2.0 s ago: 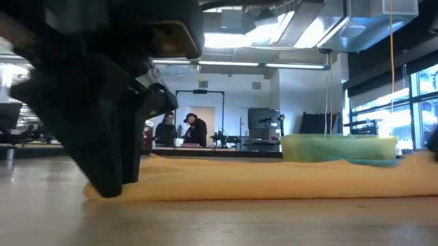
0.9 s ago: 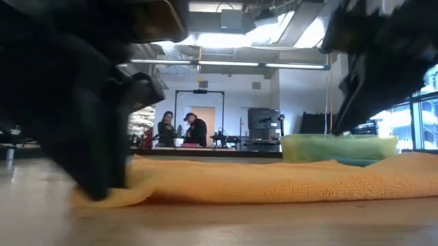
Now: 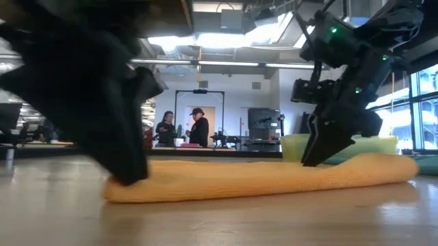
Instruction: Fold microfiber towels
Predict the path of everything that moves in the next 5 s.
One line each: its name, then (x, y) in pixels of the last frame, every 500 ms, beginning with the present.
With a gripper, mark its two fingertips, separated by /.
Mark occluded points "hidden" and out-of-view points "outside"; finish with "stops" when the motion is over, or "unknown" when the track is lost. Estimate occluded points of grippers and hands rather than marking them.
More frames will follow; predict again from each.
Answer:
orange microfiber towel: (264, 178) (266, 176) (266, 176) (266, 176) (264, 175) (256, 166) (246, 156) (244, 156) (246, 153) (259, 143) (304, 147)
robot's left gripper: (136, 180)/(127, 182) (148, 84)/(136, 80) (127, 145)/(77, 163) (168, 176)/(120, 204) (146, 185)/(141, 187) (173, 126)/(173, 126) (181, 107)/(181, 107) (185, 104)/(185, 104) (174, 77)/(170, 79) (148, 68)/(146, 70) (118, 88)/(116, 91)
robot's right gripper: (308, 170)/(305, 167) (277, 77)/(275, 86) (302, 62)/(294, 73) (316, 57)/(306, 70) (324, 58)/(308, 77) (215, 68)/(213, 75) (191, 115)/(199, 112) (177, 130)/(185, 125) (181, 135)/(182, 134) (243, 92)/(243, 92) (302, 106)/(302, 106)

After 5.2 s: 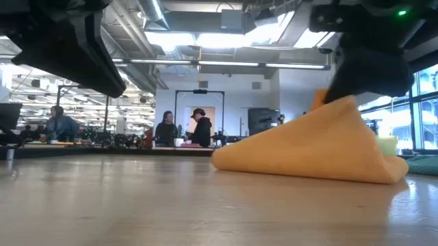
orange microfiber towel: (322, 148) (350, 161) (362, 163) (370, 165) (370, 165) (370, 165) (369, 165) (368, 165) stops
robot's left gripper: (121, 92)/(119, 95) (130, 88)/(128, 91) (188, 81)/(188, 82) (250, 82)/(251, 83) (319, 80)/(318, 81) (287, 132)/(285, 134) (274, 143)/(272, 145) (272, 144)/(270, 146) (265, 149)/(264, 151) (263, 151)/(261, 153) (208, 171)/(207, 171)
robot's right gripper: (328, 102)/(328, 102) (400, 151)/(401, 148) outside outside (378, 88)/(384, 80) (338, 122)/(339, 126) (339, 147)/(337, 148) (342, 171)/(336, 169) (334, 156)/(329, 156) (341, 151)/(337, 149) (346, 98)/(339, 106)

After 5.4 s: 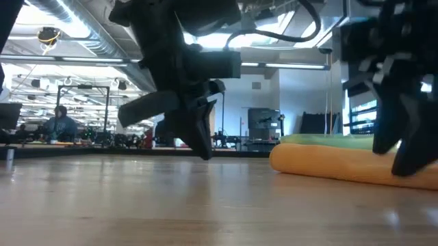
orange microfiber towel: (365, 166) (372, 154) (382, 134) (362, 137) (347, 135) (341, 126) (339, 124) (340, 129) (342, 132) (343, 133) (344, 135)
robot's left gripper: (206, 160)/(206, 160) (199, 158)/(199, 158) (192, 164)/(192, 164) (188, 166)/(187, 166) (188, 151)/(188, 151) (188, 151)/(188, 151) (188, 151)/(188, 151) (188, 151)/(188, 151) (190, 150)/(189, 151) (193, 149)/(193, 149) (193, 148)/(193, 149)
robot's right gripper: (404, 173)/(383, 152) (399, 207)/(386, 184) (376, 102)/(375, 102) (347, 87)/(347, 87) (339, 109)/(338, 109) (330, 102)/(330, 102) (323, 106)/(323, 106) (339, 119)/(341, 117) (337, 110)/(341, 102) (326, 122)/(331, 121) (361, 108)/(365, 104)

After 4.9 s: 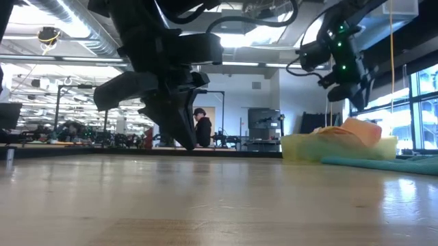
robot's left gripper: (192, 149)/(192, 149) (193, 148)/(192, 149) (190, 149)/(190, 149) (188, 149)/(187, 149) (188, 149)/(187, 149) (183, 150)/(182, 150) (182, 150)/(182, 150) (203, 140)/(203, 140) outside outside (400, 126)/(406, 137)
robot's right gripper: (361, 112)/(365, 108) (336, 115)/(339, 111) (359, 149)/(361, 147) (332, 121)/(334, 120) (302, 139)/(304, 139) (289, 140)/(291, 139) (293, 122)/(294, 122) (328, 94)/(331, 95) (355, 105)/(356, 105) (385, 92)/(384, 93) outside

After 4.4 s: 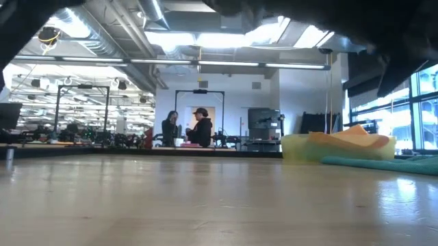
teal microfiber towel: (396, 165) (396, 165) (396, 165) (394, 165) (393, 165) (393, 165) (393, 165) (393, 165) (361, 150) (306, 127) (265, 111)
robot's left gripper: outside (422, 107)/(434, 117) (348, 148)/(350, 157) (330, 138)/(330, 144) (313, 138)/(314, 145) (311, 139)/(312, 145) (311, 139)/(312, 145) (311, 139)/(312, 145) (287, 122)/(287, 127) (244, 45)/(244, 49) (179, 26)/(180, 29)
robot's right gripper: (382, 96)/(381, 97) outside outside outside outside outside outside outside outside (311, 70)/(310, 70) outside

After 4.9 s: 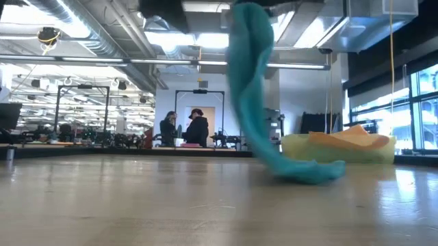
teal microfiber towel: (263, 108) (272, 122) (281, 137) (288, 152) (295, 168) (292, 176) (253, 160) (239, 162) (235, 164) (228, 165) (214, 164)
robot's left gripper: (189, 31)/(189, 35) (164, 21)/(166, 23) (159, 10)/(162, 11) (192, 45)/(195, 43) (231, 123)/(235, 122) (219, 181)/(222, 183) (188, 164)/(190, 169) (178, 157)/(180, 161) (182, 157)/(183, 160) (153, 168)/(153, 172) (143, 141)/(141, 147)
robot's right gripper: (239, 7)/(238, 7) outside outside (436, 159)/(432, 160) (427, 167)/(424, 166) outside/(429, 167) (327, 156)/(304, 144) (401, 189)/(367, 184) (386, 176)/(364, 172) (291, 136)/(286, 128) (259, 125)/(254, 121)

